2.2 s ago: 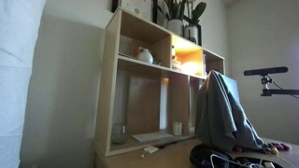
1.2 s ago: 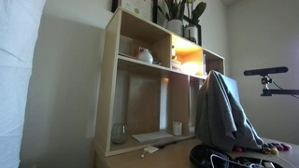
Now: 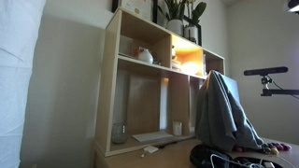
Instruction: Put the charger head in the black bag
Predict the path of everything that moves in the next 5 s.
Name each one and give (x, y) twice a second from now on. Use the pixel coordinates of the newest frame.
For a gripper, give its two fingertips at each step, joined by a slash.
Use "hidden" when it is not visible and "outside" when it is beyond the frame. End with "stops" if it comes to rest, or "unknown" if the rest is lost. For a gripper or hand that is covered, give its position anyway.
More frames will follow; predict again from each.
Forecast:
gripper: outside outside (273, 64)/outside (250, 67)/(281, 58) (250, 67)/(281, 59) (250, 88)/(281, 86) (251, 117)/(282, 122) (251, 133)/(289, 142) (236, 128)/(265, 139) (237, 132)/(263, 144) (235, 143)/(263, 158)

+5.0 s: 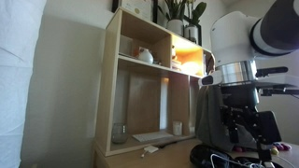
gripper: (235, 143)/(263, 158) (236, 147)/(264, 163) outside outside outside outside outside outside outside outside outside

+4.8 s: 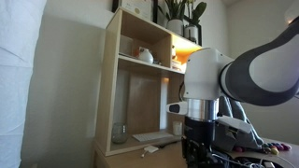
white charger head: hidden hidden hidden hidden hidden hidden hidden (203, 157) (207, 155) (211, 153) (212, 152)
gripper: outside outside outside outside outside outside (197, 166)/outside (195, 152)/(199, 160) (201, 148)/(203, 155) (205, 147)/(206, 153) (206, 148)/(206, 154)

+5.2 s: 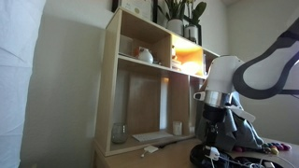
white charger head: (212, 153) (214, 152) (220, 153) (229, 159) (238, 164) stops
gripper: (206, 148)/(206, 154) (207, 147)/(208, 153) (213, 147)/(213, 152) (224, 155)/(225, 161) (232, 159)/(234, 165) stops

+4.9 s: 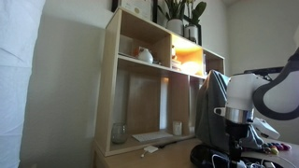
white charger head: (239, 165) (239, 164) (240, 163) (244, 159) (246, 159) (248, 161) (251, 163) stops
gripper: (232, 160)/(233, 166) (232, 160)/(233, 166) (233, 156)/(235, 163) (237, 151)/(239, 158) (238, 152)/(240, 159) (242, 157)/(245, 164) (242, 157)/(245, 164) (242, 157)/(245, 164) (242, 157)/(246, 165) (242, 153)/(248, 166) (236, 145)/(242, 159)

